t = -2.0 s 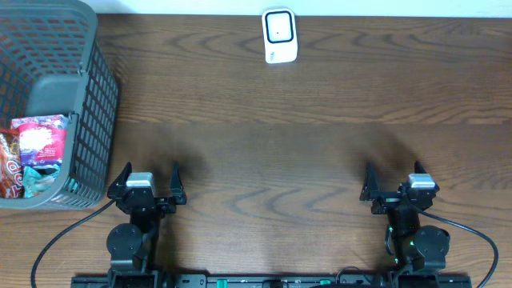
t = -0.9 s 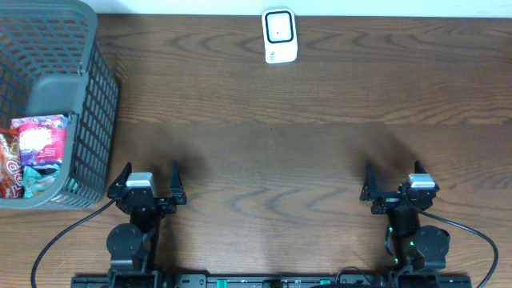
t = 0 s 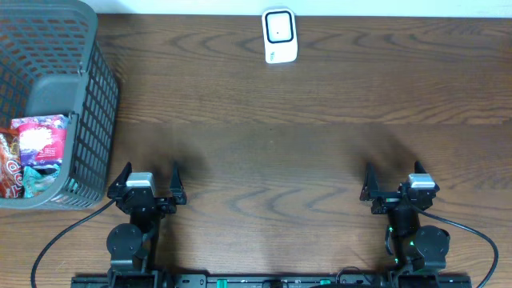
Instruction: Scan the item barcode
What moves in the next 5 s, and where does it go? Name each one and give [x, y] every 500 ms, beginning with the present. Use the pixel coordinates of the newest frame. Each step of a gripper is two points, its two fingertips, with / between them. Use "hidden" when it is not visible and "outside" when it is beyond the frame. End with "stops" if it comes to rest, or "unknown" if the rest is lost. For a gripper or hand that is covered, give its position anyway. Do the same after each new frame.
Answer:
robot's left gripper: [131, 164]/[174, 163] [131, 164]/[174, 163] [131, 164]/[174, 163] [131, 164]/[174, 163] [131, 164]/[174, 163] [131, 164]/[174, 163] [166, 164]/[198, 168] [173, 154]/[203, 178] [141, 93]/[186, 113] outside/[47, 27] outside/[30, 68]

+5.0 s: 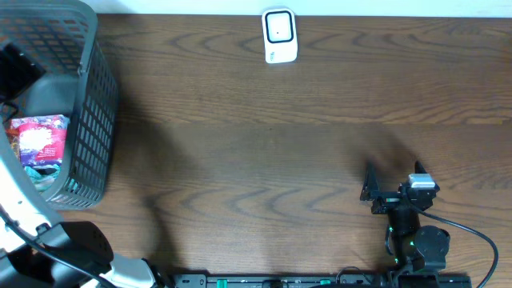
pink and purple packet: [40, 142] [40, 142] [40, 142] [40, 142] [40, 142] [41, 138] [36, 96] [79, 61] [192, 57] [259, 79] [267, 92]
red candy bar: [9, 163] hidden hidden [9, 163] [9, 163] hidden hidden [26, 161] stops
robot's left gripper: outside/[30, 68] outside/[25, 73] [18, 132]/[48, 102] [30, 133]/[58, 106] [49, 135]/[62, 123] [57, 134]/[59, 132] [9, 75]/[10, 73] [59, 38]/[61, 36] [210, 51]/[212, 51] [274, 85]/[275, 86] [265, 87]/[297, 102]

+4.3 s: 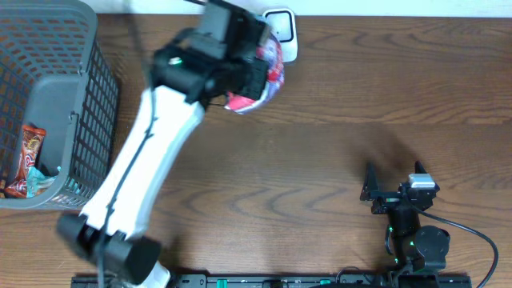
pink and purple packet: [256, 74] [264, 86] [272, 99] [280, 112] stops
robot's left gripper: [261, 75]/[262, 75] [270, 90]/[291, 100] [252, 68]/[288, 83] [149, 29]/[196, 29] [7, 81]/[52, 49] outside/[16, 115] [20, 181]/[48, 147] [42, 188]/[59, 165] [48, 184]/[57, 172] [58, 184]/[59, 183] [51, 154]/[52, 153]

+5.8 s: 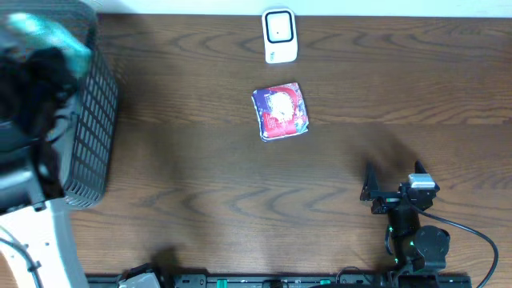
pink and purple packet: [280, 112] [280, 112] [280, 112] [283, 112] [296, 111] stops
teal packet: [50, 43] [120, 69] [191, 95] [250, 114] [263, 109] stops
robot's left gripper: [67, 50]/[69, 49] [195, 69]/[197, 69] [228, 104]/[229, 104] [249, 113]/[251, 113] [261, 109]/[262, 109] [246, 99]/[269, 99] [189, 53]/[219, 49] [52, 88]/[84, 68] outside/[22, 113] [30, 182]/[53, 152] [41, 200]/[62, 172]

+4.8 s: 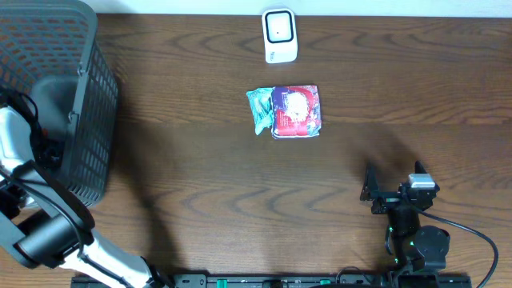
small orange pack: hidden hidden hidden hidden [99, 56] [201, 77] [222, 109] [226, 116] [248, 114] stops
robot's left gripper: [38, 197]/[60, 168] [52, 202]/[66, 181] [54, 189]/[56, 187] outside [100, 53]/[102, 50] [200, 70]/[204, 69] [219, 104]/[222, 104] [220, 111]/[234, 111] [242, 98]/[257, 97] [232, 82]/[242, 82] [248, 105]/[249, 105]

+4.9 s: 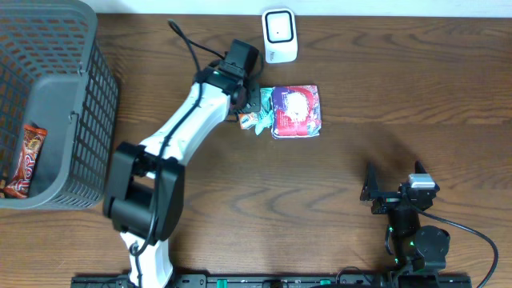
grey plastic basket: [51, 106] [51, 106] [51, 106] [49, 105] [38, 104] [33, 104] [32, 104] [35, 104] [44, 104] [56, 102] [62, 102]
red candy bar: [26, 161] [26, 161] [26, 161] [24, 161] [18, 158] [12, 156] hidden hidden hidden [54, 164] [54, 164]
robot's left gripper: [245, 102]/[246, 102] [244, 110]/[245, 110] [236, 93]/[243, 93] [145, 51]/[180, 46] [28, 70]/[66, 57] [22, 74]/[52, 63] [4, 66]/[25, 55] [29, 86]/[41, 80] [57, 73]/[64, 70] [80, 66]/[86, 64] [64, 56]/[81, 47]

